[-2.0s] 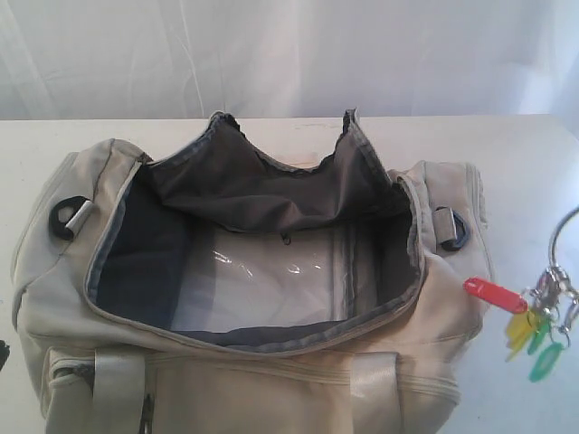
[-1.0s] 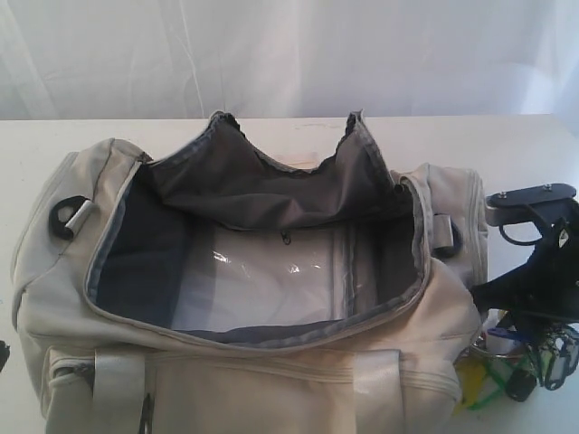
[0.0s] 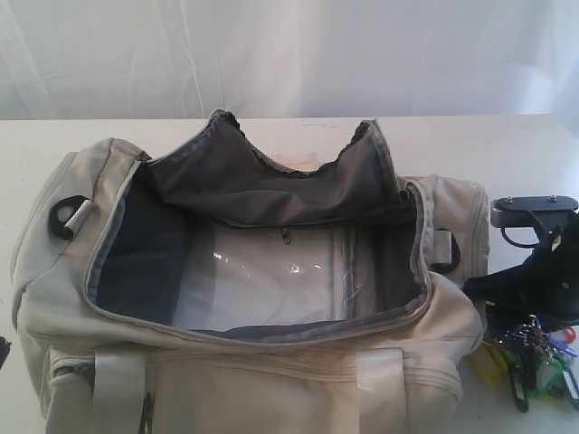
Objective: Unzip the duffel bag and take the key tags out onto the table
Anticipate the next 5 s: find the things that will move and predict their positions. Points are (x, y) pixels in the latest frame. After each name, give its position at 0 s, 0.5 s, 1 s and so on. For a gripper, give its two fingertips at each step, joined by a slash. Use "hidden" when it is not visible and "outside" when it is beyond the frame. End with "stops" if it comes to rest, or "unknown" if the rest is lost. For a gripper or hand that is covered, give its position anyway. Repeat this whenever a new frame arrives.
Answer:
bunch of colourful key tags on a ring: (529, 360) (529, 352) stops
robot's right gripper: (498, 329)/(539, 329) (510, 302)/(568, 303) (577, 316)/(577, 316) outside outside outside stops

